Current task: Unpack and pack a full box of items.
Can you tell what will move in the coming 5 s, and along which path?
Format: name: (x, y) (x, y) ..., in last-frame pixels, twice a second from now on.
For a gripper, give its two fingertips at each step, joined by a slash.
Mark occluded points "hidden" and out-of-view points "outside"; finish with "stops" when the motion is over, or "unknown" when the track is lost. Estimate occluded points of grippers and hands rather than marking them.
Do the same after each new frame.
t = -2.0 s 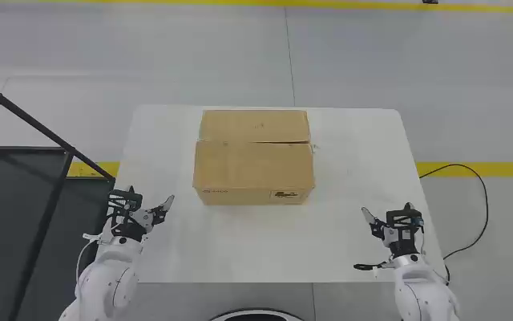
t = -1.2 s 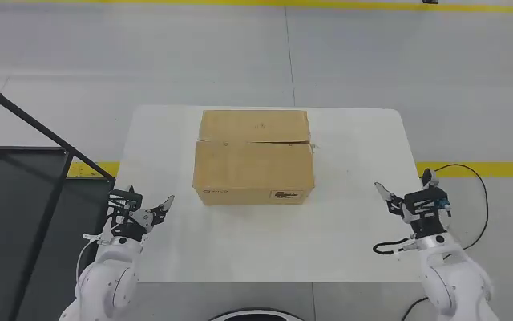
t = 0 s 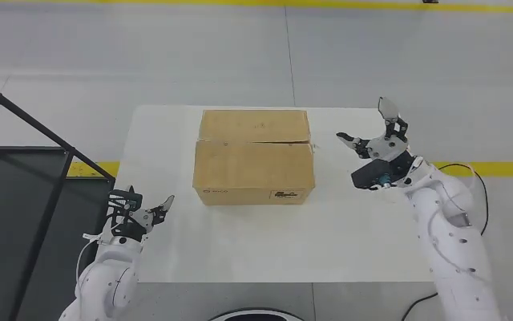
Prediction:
brown cardboard box: (254, 157) (254, 157) (254, 157) (254, 157) (254, 157) (254, 156) (254, 152) (254, 145) (254, 141) stops
robot's right gripper: (334, 137)/(384, 97) (326, 139)/(365, 103) (318, 145)/(332, 114) (312, 142)/(325, 110) (305, 136)/(317, 105) (300, 123)/(307, 103) (302, 108)/(317, 76) (301, 99)/(314, 65) (293, 93)/(296, 78) (295, 87)/(295, 87) (297, 82)/(297, 81)

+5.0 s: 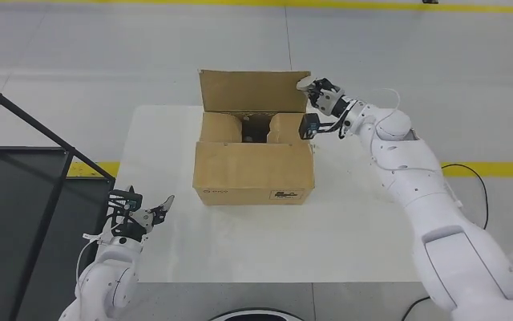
robot's right gripper: (297, 82)/(297, 81) (295, 83)/(295, 83) (296, 87)/(296, 87) (296, 99)/(296, 98) (303, 79)/(304, 76) (295, 99)/(321, 61) (299, 112)/(320, 75) (285, 127)/(304, 91) (292, 121)/(306, 91) (321, 139)/(319, 114) (322, 136)/(312, 119)

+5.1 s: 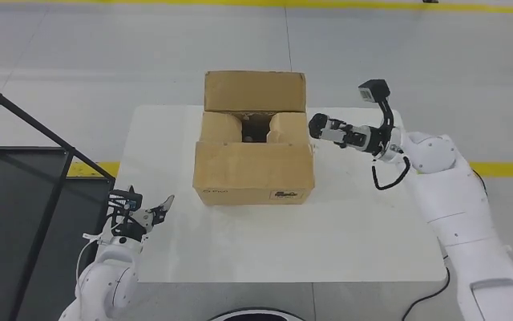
brown cardboard box: (254, 140) (254, 140) (254, 140) (254, 140) (253, 141) (252, 142) (252, 142) (251, 150) stops
robot's right gripper: (322, 134)/(310, 124) (322, 133)/(314, 128) (316, 138)/(313, 134) (310, 139)/(309, 137) (303, 142)/(298, 138) (304, 163)/(292, 156) (304, 187)/(289, 180) (281, 199)/(281, 196) (283, 206)/(283, 206) (281, 202)/(281, 202) (279, 196)/(279, 196)

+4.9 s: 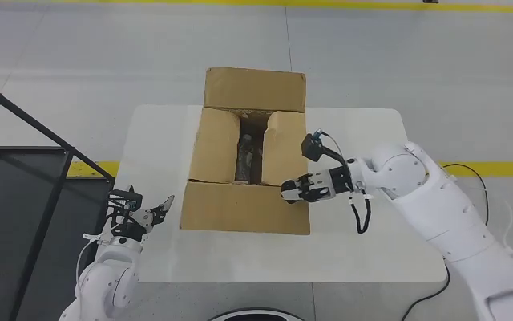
robot's right gripper: (279, 195)/(279, 195) (276, 204)/(276, 203) (280, 206)/(280, 205) (290, 203)/(290, 203) (284, 185)/(284, 184) (287, 189)/(282, 159) (264, 138)/(266, 147) (249, 130)/(260, 145) (229, 121)/(250, 148) (223, 129)/(249, 151) (216, 135)/(244, 155)

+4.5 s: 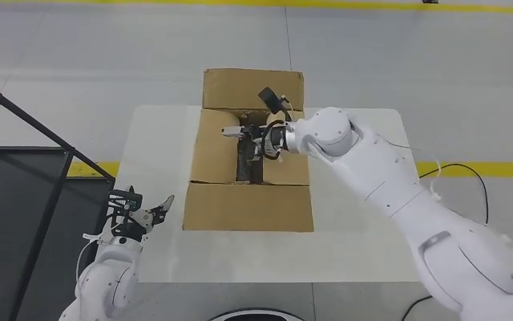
brown cardboard box: (249, 153) (249, 153) (249, 153) (245, 153) (244, 152) (244, 152) (243, 152) (241, 151) (240, 151) (237, 151) (235, 150)
robot's right gripper: (223, 129)/(249, 151) (216, 135)/(244, 155) (210, 141)/(237, 156) (205, 126)/(228, 140) (200, 113)/(223, 125) (190, 103)/(205, 111) (183, 99)/(197, 108) (177, 95)/(189, 104) (169, 101)/(182, 110) (163, 114)/(178, 123) (168, 121)/(182, 129)

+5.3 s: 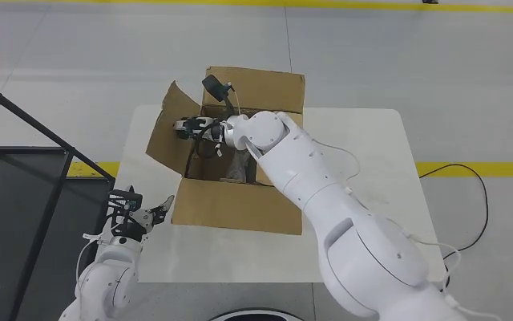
robot's right gripper: (171, 123)/(179, 127) (176, 128)/(176, 128) (176, 132)/(177, 132) (182, 140)/(182, 140) (181, 137)/(181, 137) (169, 118)/(169, 119) (161, 115)/(161, 115) (164, 123)/(187, 127) (266, 170)/(265, 168) (278, 176)/(274, 174) (365, 184)/(336, 181)

